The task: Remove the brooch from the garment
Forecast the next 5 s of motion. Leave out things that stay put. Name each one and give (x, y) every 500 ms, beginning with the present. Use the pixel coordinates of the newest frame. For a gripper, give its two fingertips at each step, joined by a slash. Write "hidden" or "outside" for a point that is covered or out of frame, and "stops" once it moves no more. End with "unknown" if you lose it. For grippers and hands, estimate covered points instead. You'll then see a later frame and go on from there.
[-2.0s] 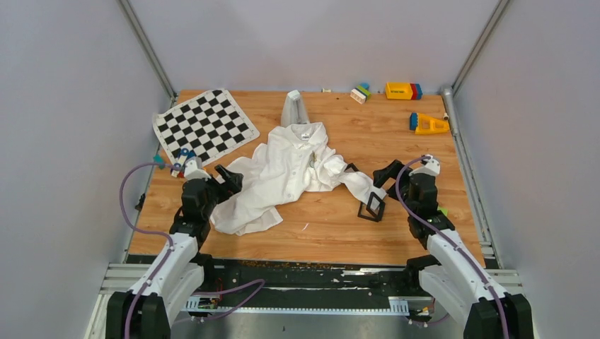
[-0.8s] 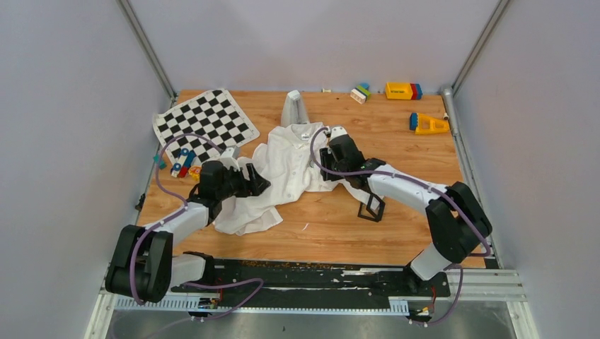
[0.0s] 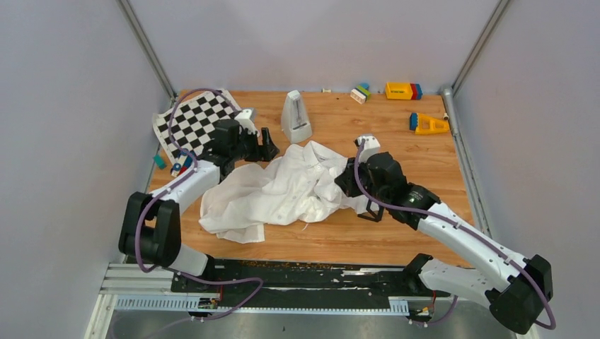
white shirt: (280, 192) (280, 192) (280, 192) (278, 187) (265, 153) (242, 154) (234, 173) (246, 192) (255, 206) stops
round blue brooch: hidden hidden hidden hidden (279, 128) (268, 147) (264, 168) (275, 184) (282, 197) stops
small gold brooch: hidden (319, 190) (319, 191) (314, 185) (285, 137) (266, 135) (267, 157) (280, 176) (289, 190) stops
robot's left gripper: (261, 150)/(279, 151) (298, 151)/(314, 159) (305, 144)/(319, 148) (300, 150)/(300, 150) (239, 91)/(239, 91) (134, 95)/(134, 95) (215, 107)/(215, 107) (234, 139)/(239, 139) (234, 159)/(259, 162) (249, 208)/(263, 209) (257, 214)/(267, 213)
robot's right gripper: (336, 180)/(337, 180) (348, 215)/(349, 215) (352, 214)/(353, 214) (353, 203)/(354, 203) (343, 139)/(343, 139) (326, 154)/(327, 154) (319, 192)/(319, 192) (322, 207)/(335, 208) (304, 174)/(321, 172) (293, 179)/(308, 175) (304, 182)/(307, 182)

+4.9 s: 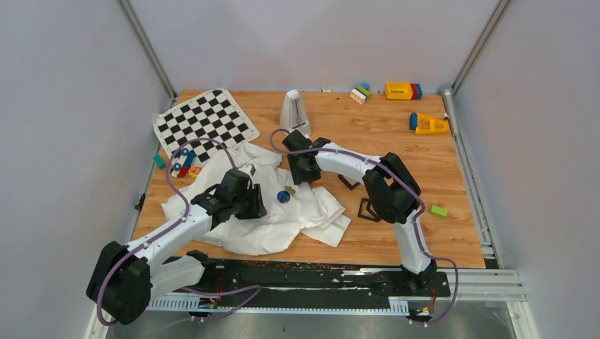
white shirt: (253, 203) (257, 203) (260, 202) (262, 202) (262, 202) (262, 202) (263, 203) (264, 203) (267, 203) stops
round blue brooch: (283, 197) (290, 196) (295, 197) hidden hidden hidden hidden (289, 184) (292, 183) (296, 181) (297, 181)
small gold brooch: (291, 190) (298, 188) (303, 187) hidden hidden hidden hidden hidden hidden hidden hidden
robot's left gripper: (257, 213)/(266, 212) (265, 214)/(275, 214) (283, 200)/(298, 203) (288, 193)/(300, 195) (288, 193)/(288, 193) (286, 195)/(289, 196) (287, 194)/(287, 194) (285, 186)/(285, 186) (294, 186)/(294, 186) stops
robot's right gripper: (300, 183)/(310, 181) (316, 183)/(317, 183) (313, 175)/(314, 175) (311, 172)/(312, 172) (314, 171)/(314, 171) (311, 173)/(312, 173) (314, 172)/(314, 172) (306, 177)/(316, 177) (298, 180)/(306, 180) (299, 182)/(302, 183) (300, 185)/(301, 185)

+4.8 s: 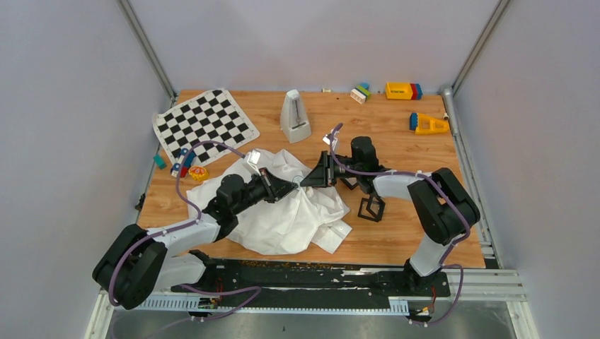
round blue brooch: (297, 181) (298, 182) (298, 184) (288, 189) (283, 194) hidden hidden (298, 185) (296, 182) (297, 181) (303, 183)
robot's left gripper: (297, 185)/(297, 185) (298, 186)/(298, 186) (298, 188)/(298, 188) (286, 188)/(286, 188) (281, 195)/(281, 195) (277, 202)/(277, 202) (279, 199)/(279, 199) (293, 189)/(293, 189) (296, 184)/(296, 184) (292, 182)/(292, 182) (300, 186)/(300, 186)
robot's right gripper: (300, 184)/(302, 184) (300, 185)/(301, 186) (300, 188)/(301, 188) (296, 188)/(298, 188) (298, 188)/(298, 188) (307, 178)/(307, 178) (309, 177)/(315, 177) (310, 183)/(313, 178) (310, 183)/(312, 178) (310, 183)/(312, 178) (309, 187)/(310, 182)

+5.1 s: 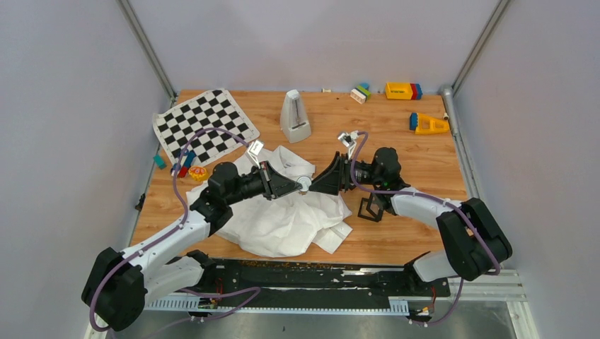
white shirt: (272, 205) (272, 205) (272, 205) (272, 205) (272, 205) (272, 205) (272, 205) (272, 205) (267, 204) (250, 194) (233, 184)
round blue brooch: (304, 184) (305, 185) (306, 189) (305, 188) (304, 189) (302, 189) (305, 196) (309, 203) (302, 207) (290, 204) hidden
small gold brooch: (303, 193) (303, 193) hidden hidden hidden hidden hidden (303, 193) hidden hidden (263, 169)
robot's left gripper: (301, 185)/(301, 185) (302, 187)/(302, 187) (305, 191)/(305, 191) (304, 190)/(304, 190) (302, 189)/(302, 189) (301, 189)/(301, 189) (300, 189)/(300, 189) (301, 194)/(301, 194) (310, 222)/(310, 222) (270, 193)/(270, 193) (273, 181)/(273, 181)
robot's right gripper: (309, 187)/(309, 183) (308, 188)/(309, 184) (307, 187)/(308, 185) (305, 187)/(305, 185) (304, 185)/(304, 185) (302, 186)/(303, 185) (304, 184)/(306, 182) (309, 178)/(312, 176) (329, 164)/(339, 166) (361, 163)/(375, 170) (368, 186)/(380, 192)

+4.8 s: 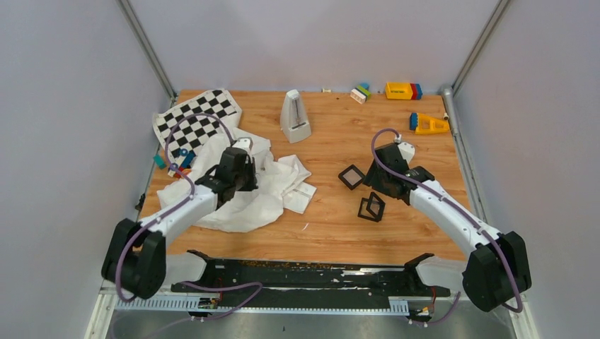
round blue brooch: hidden hidden hidden hidden hidden hidden hidden hidden hidden (336, 206) (358, 202)
black hinged display box: (371, 207) (371, 207) (370, 207) (348, 207) (326, 209) (317, 212) (316, 212) (317, 211) (319, 211) (332, 206) (358, 201)
robot's left gripper: (257, 181)/(257, 181) (282, 188)/(282, 188) (290, 188)/(290, 188) (301, 196)/(301, 196) (304, 202)/(304, 202) (308, 207)/(308, 207) (310, 207)/(310, 207) (312, 210)/(312, 212) (313, 216)/(316, 224) (311, 207)/(315, 214) (298, 194)/(303, 199)
robot's right gripper: (368, 182)/(381, 188) (367, 192)/(376, 196) (367, 200)/(370, 201) (352, 203)/(352, 203) (323, 201)/(324, 201) (318, 203)/(318, 203) (317, 206)/(318, 206) (319, 204)/(320, 204) (320, 203)/(321, 203) (330, 197)/(330, 198) (351, 193)/(352, 194)

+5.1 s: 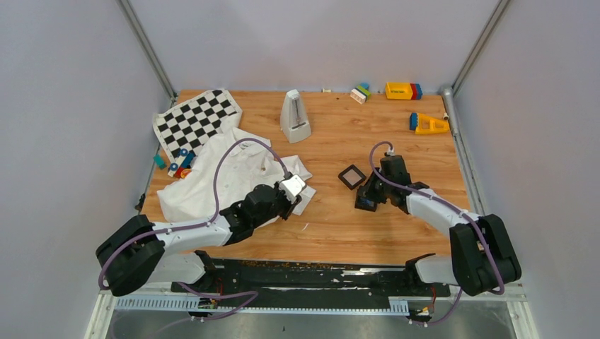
white shirt: (231, 184) (231, 184) (231, 184) (232, 184) (232, 184) (244, 186) (254, 186) (257, 186) (265, 189) stops
round blue brooch: (368, 200) (380, 200) (385, 200) (385, 200) (385, 200) (386, 199) (386, 199) hidden (386, 199) stops
small gold brooch: (263, 169) hidden hidden (263, 169) (263, 169) hidden hidden hidden (287, 161) (289, 173) (289, 180)
black hinged display box: (367, 199) (379, 200) (385, 200) stops
robot's left gripper: (297, 194)/(301, 199) (288, 191)/(293, 195) (259, 177)/(267, 179) (245, 181)/(254, 180) (244, 182)/(252, 180) (251, 189)/(259, 188) (261, 190)/(267, 190) (263, 192)/(266, 192) (269, 196)/(269, 196) (268, 186)/(274, 187) (275, 188)/(285, 190)
robot's right gripper: (359, 193)/(360, 194) (378, 189)/(384, 193) (364, 179)/(379, 186) (305, 174)/(320, 176) (294, 177)/(299, 178) (322, 174)/(323, 175) (307, 166)/(322, 168) (291, 160)/(305, 160) (296, 152)/(297, 152) (296, 156)/(297, 156) (287, 164)/(287, 164)

